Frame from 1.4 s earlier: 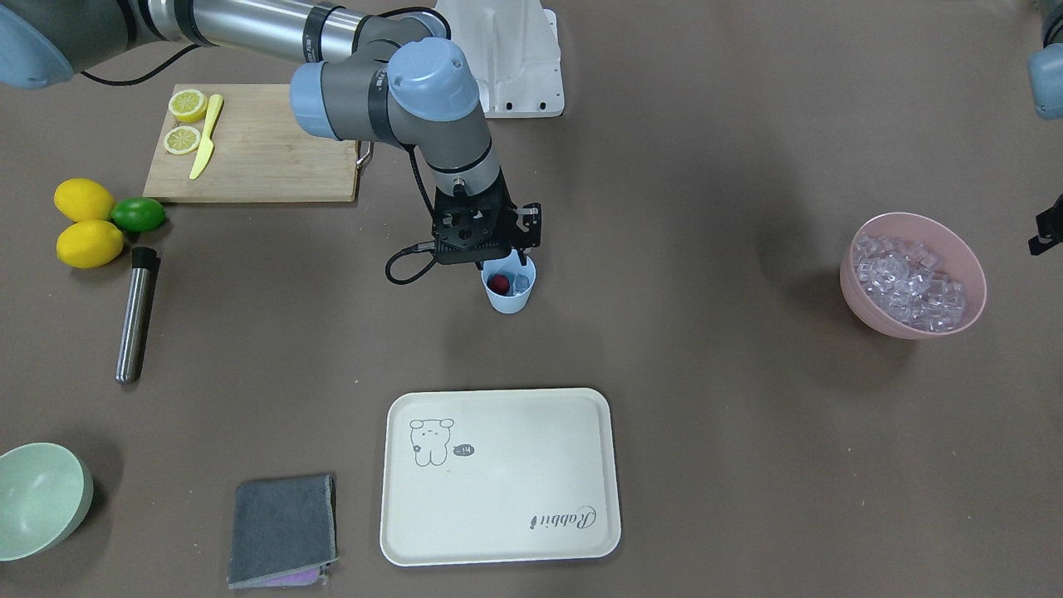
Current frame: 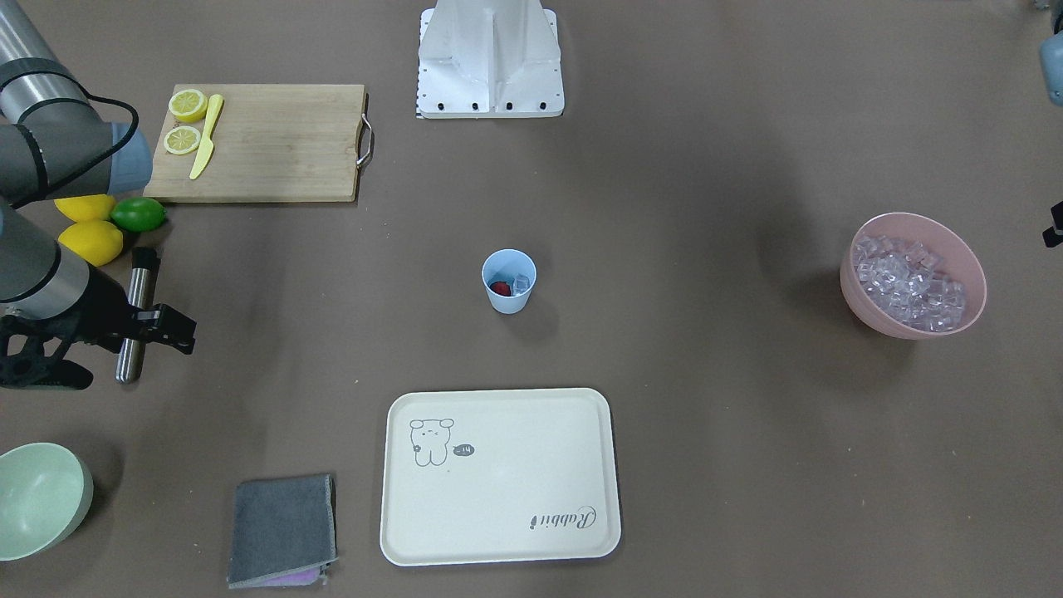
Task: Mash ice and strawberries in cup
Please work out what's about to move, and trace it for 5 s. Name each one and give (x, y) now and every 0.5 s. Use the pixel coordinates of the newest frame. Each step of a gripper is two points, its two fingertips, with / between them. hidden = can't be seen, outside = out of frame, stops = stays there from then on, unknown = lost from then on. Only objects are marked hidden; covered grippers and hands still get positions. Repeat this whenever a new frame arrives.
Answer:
steel muddler with black tip: (136, 316) (136, 316) (136, 316) (137, 315) (139, 314) (144, 311) (229, 273) (309, 248) (387, 228) (465, 208) (492, 221)
robot's left gripper: outside/(1048, 241) outside/(1049, 242) outside/(1049, 243) outside/(1050, 242) outside/(1051, 243) outside/(1051, 242) outside/(1056, 229) outside/(1060, 218) outside stops
robot's right gripper: (196, 347)/(131, 346) (147, 359)/(83, 357) (161, 350)/(107, 350) (167, 341)/(119, 342) (158, 343)/(137, 344) (155, 343)/(135, 345) (231, 300)/(210, 307) (342, 241)/(320, 253) (444, 208)/(425, 225) (499, 201)/(480, 218) (513, 232)/(492, 246)

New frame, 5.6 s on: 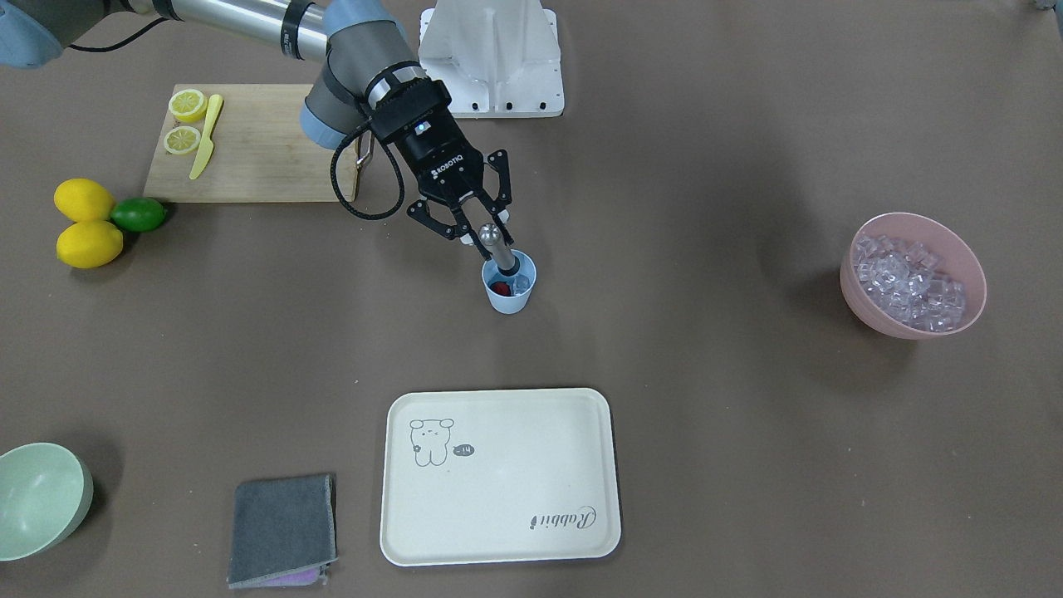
steel muddler with black tip: (500, 252) (508, 249) (515, 246) (511, 247) (509, 248) (510, 249) (512, 250) (470, 267) (374, 300) (279, 308) (184, 316)
robot's right gripper: (514, 254)/(495, 266) (519, 257)/(500, 268) (532, 243)/(513, 255) (535, 221)/(515, 235) (526, 250)/(506, 262) (524, 260)/(505, 272) (526, 259)/(508, 271) (518, 247)/(497, 262) (363, 325)/(339, 336) (230, 333)/(206, 338) (189, 349)/(168, 350)

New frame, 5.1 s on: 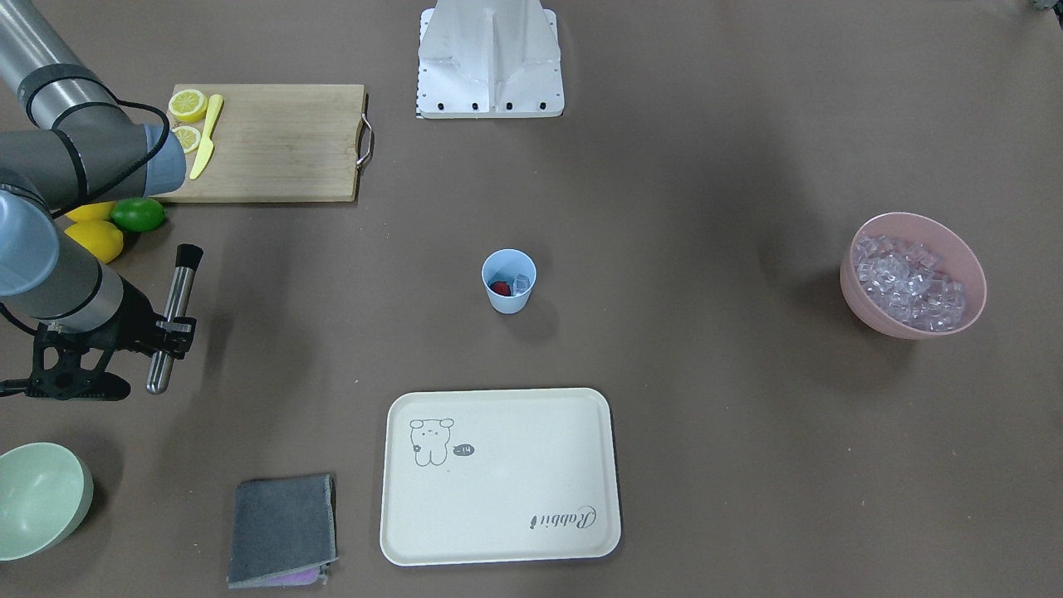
robot's right gripper: (187, 351)/(166, 351) (184, 358)/(164, 357) (180, 359)/(160, 358) (189, 361)/(128, 359) (57, 376)/outside outside outside outside stops

